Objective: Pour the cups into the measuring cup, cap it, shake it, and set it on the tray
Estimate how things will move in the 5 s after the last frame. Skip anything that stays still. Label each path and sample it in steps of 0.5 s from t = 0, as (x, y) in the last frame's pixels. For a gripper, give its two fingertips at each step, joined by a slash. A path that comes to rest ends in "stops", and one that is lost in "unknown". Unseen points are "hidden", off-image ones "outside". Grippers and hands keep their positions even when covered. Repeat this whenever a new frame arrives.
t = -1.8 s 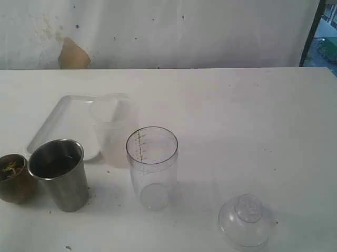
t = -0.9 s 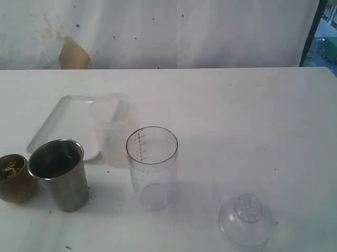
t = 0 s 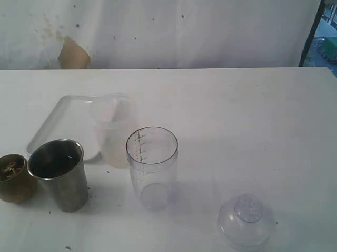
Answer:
wooden cup: (15, 178) (15, 178) (15, 178) (15, 178) (15, 178) (15, 178) (15, 178) (15, 178) (13, 169) (5, 128) (33, 64)
gold coin: (9, 169) (9, 169) (9, 169) (9, 169) (9, 169) (9, 169) (9, 169) (9, 169) (9, 161) (1, 148) (50, 33)
brown chunks: (11, 173) (11, 173) (11, 173) (11, 173) (11, 173) (11, 173) (10, 173) (9, 172) (8, 164) (1, 150) (47, 36)
robot's left gripper: outside outside/(9, 163) outside/(31, 186) outside/(38, 192) outside/(41, 186) (1, 184)/(45, 184) (4, 177)/(48, 178) (14, 177)/(46, 180) (9, 175)/(42, 176) outside/(31, 132) (22, 64)/(55, 68)

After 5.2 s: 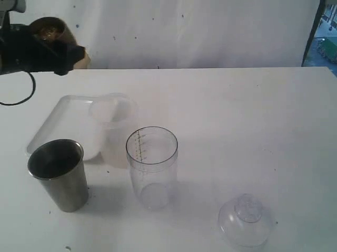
wooden cup: (54, 40) (115, 29) (124, 42) (134, 55) (140, 68) (146, 82) (148, 72) (152, 80) (145, 86) (143, 91) (150, 94)
gold coin: (50, 33) (113, 23) (124, 36) (135, 49) (142, 63) (148, 76) (150, 67) (154, 74) (149, 81) (147, 85) (155, 90)
brown chunks: (47, 36) (107, 26) (117, 39) (127, 53) (134, 67) (141, 82) (145, 73) (149, 83) (144, 92) (143, 97) (150, 103)
robot's left gripper: (59, 43)/(89, 52) (123, 31)/(146, 53) (111, 38)/(134, 59) (147, 53)/(159, 83) (158, 72)/(165, 105) (161, 74)/(166, 109) (160, 59)/(170, 92) (165, 62)/(168, 102) (158, 71)/(159, 111) (159, 76)/(159, 117) (164, 78)/(163, 118)

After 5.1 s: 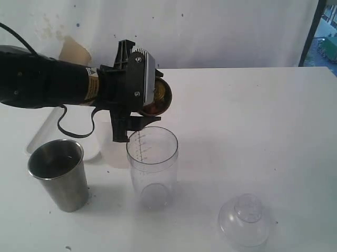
wooden cup: (152, 95) (151, 95) (147, 95) (149, 94) (150, 99) (151, 101) (150, 100) (151, 103) (151, 104) (151, 100) (152, 99)
gold coin: (157, 91) (156, 91) (153, 91) (158, 92) (158, 101) (158, 104) (157, 105) (156, 109) (154, 118) (150, 154) (153, 194)
brown chunks: (152, 104) (151, 103) (148, 105) (151, 105) (151, 112) (151, 115) (151, 115) (151, 118) (150, 131) (152, 181) (157, 189)
robot's left gripper: (164, 78)/(162, 118) (163, 71)/(161, 113) (161, 70)/(157, 112) (164, 67)/(155, 108) (167, 75)/(157, 114) (169, 75)/(156, 113) (170, 80)/(156, 116) (172, 78)/(157, 113) (171, 83)/(154, 114) (169, 76)/(155, 108) (172, 76)/(154, 104)

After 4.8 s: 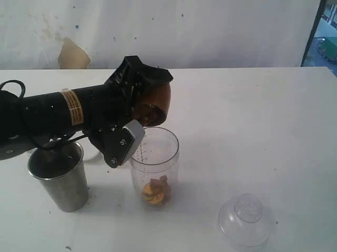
wooden cup: (151, 100) (153, 98) (154, 98) (154, 95) (154, 91) (154, 88) (155, 91) (157, 94) (156, 97) (153, 99) (154, 99)
robot's left gripper: (171, 76)/(155, 106) (173, 74)/(156, 101) (175, 76)/(157, 101) (174, 78)/(158, 102) (173, 72)/(158, 93) (167, 56)/(166, 92) (171, 62)/(160, 88) (175, 63)/(165, 89) (165, 69)/(152, 93) (171, 75)/(161, 103) (172, 77)/(159, 101)

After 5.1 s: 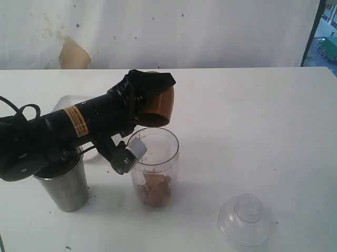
wooden cup: (154, 99) (152, 91) (151, 83) (110, 42) (0, 69) (3, 108) (9, 116) (11, 118) stops
robot's left gripper: (172, 80)/(158, 103) (169, 79)/(154, 103) (161, 50)/(164, 87) (101, 33)/(130, 57) outside/(13, 71) outside/(23, 120) (5, 119)/(35, 120) (8, 121)/(37, 122) (4, 114)/(40, 116) outside/(14, 78) outside

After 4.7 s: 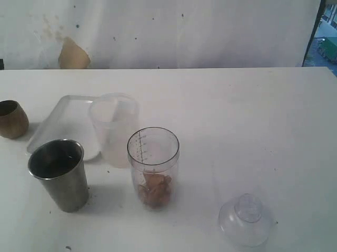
wooden cup: (11, 120) (11, 120) (11, 120) (11, 120) (11, 120) (9, 119) (6, 121) (2, 126) (0, 153) (0, 173) (0, 173)
robot's left gripper: outside/(2, 63) outside outside outside outside outside outside/(15, 104) outside outside outside/(12, 172) outside

